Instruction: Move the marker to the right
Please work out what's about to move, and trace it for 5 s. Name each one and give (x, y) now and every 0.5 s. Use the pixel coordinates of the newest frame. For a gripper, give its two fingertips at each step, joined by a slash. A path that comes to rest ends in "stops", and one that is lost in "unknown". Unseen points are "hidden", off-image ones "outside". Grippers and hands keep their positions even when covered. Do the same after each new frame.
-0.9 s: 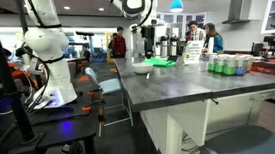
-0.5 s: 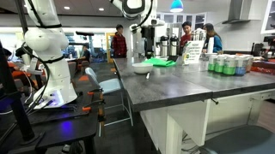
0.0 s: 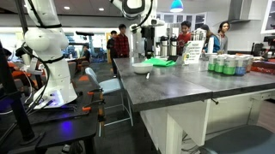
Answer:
white marker with black cap: (148, 75) (148, 75) (148, 75) (148, 75) (148, 75) (149, 75) (154, 74) (161, 76) (167, 78) (171, 78) (172, 78)
gripper: (149, 59)/(147, 57) (153, 59)/(147, 58) (155, 63)/(145, 63) (154, 69)/(142, 69) (154, 74)/(142, 74) (152, 77)/(147, 77) (154, 77)/(151, 77) (163, 78)/(161, 78) (169, 80)/(167, 80) (173, 80)/(165, 80) (177, 76)/(163, 76)

